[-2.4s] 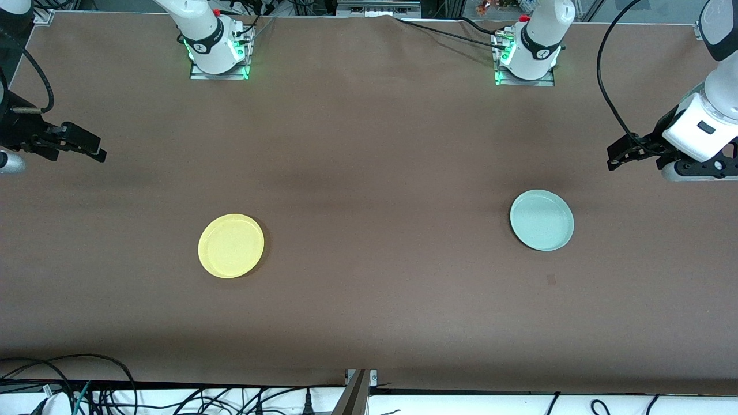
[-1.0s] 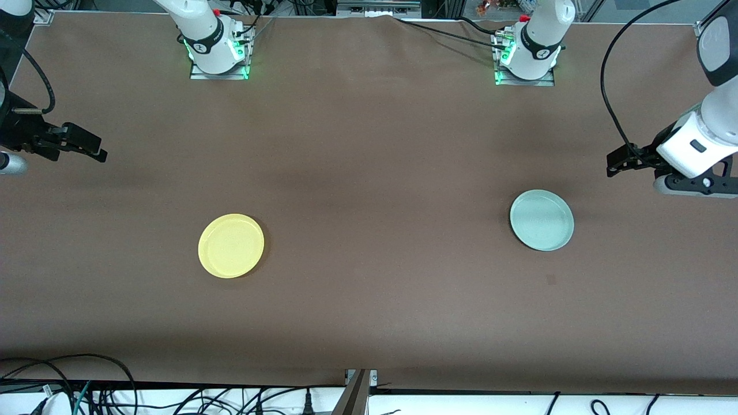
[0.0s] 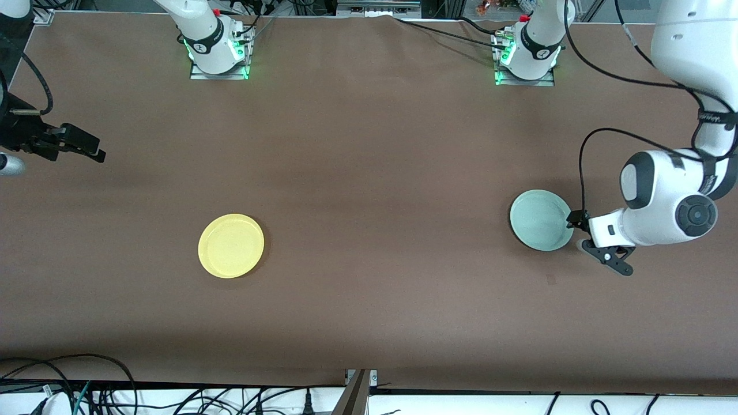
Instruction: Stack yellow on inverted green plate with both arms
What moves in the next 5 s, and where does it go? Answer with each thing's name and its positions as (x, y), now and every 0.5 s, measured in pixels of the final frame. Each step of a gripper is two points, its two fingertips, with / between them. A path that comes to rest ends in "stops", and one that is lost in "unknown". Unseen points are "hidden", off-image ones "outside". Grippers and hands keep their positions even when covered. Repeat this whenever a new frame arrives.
pale green plate: (542, 220) (542, 220) (542, 220) (541, 220) (537, 217) (528, 209) (468, 195) (430, 201) (408, 196) (393, 191) (378, 191)
robot's left gripper: (570, 225)/(598, 243) (559, 227)/(584, 247) (557, 231)/(570, 242) (566, 238)/(567, 239) (569, 240)/(569, 241) (551, 228)/(552, 229) (478, 197)/(479, 198) (439, 195)/(440, 195) (416, 183)/(417, 183) (380, 172)/(389, 169) (342, 162)/(366, 164)
robot's right gripper: (59, 157)/(102, 158) (48, 156)/(91, 158) (59, 161)/(101, 163) (67, 162)/(108, 165) (72, 160)/(112, 161) (72, 162)/(114, 158) (74, 160)/(118, 155) (75, 160)/(119, 154) (76, 158)/(120, 153) stops

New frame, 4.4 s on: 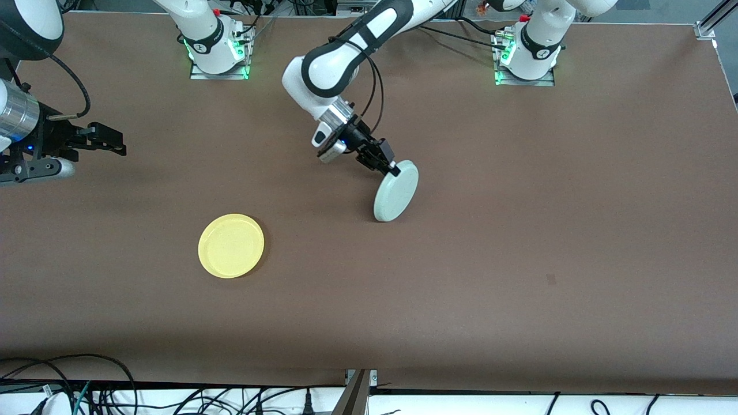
pale green plate: (395, 191) (380, 191) stops
yellow plate: (231, 246) (231, 246) (231, 246) (231, 246) (231, 246) (231, 246) (231, 246) (231, 246) (233, 249) (239, 241) (277, 203)
robot's left gripper: (390, 175)/(397, 173) (343, 159)/(366, 161) (362, 188)/(394, 189) (478, 216)/(522, 217) (561, 204)/(607, 208) (609, 187)/(660, 190) (620, 163)/(669, 163) (612, 158)/(661, 157) stops
robot's right gripper: (79, 157)/(123, 152) (80, 157)/(123, 152) (83, 159)/(126, 154) (113, 188)/(151, 183) (142, 221)/(176, 217) (168, 234)/(200, 230) (175, 241)/(205, 238) (189, 247)/(212, 245) (202, 247)/(203, 247) (208, 238)/(208, 238) (234, 197)/(234, 197)

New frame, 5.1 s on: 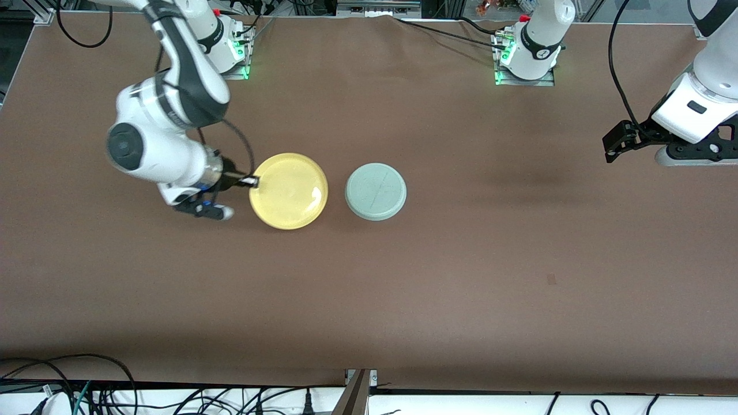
yellow plate: (288, 191) (354, 167) (368, 170) (373, 178) (374, 182) stops
robot's right gripper: (255, 184)/(255, 184) (325, 159)/(325, 159) (346, 161)/(347, 162) (346, 169)/(346, 170) (346, 173)/(346, 173) (339, 174)/(352, 179) (322, 179)/(347, 188) (254, 180)/(286, 191) (166, 177)/(202, 187) (120, 156)/(160, 166) (94, 138)/(137, 142)

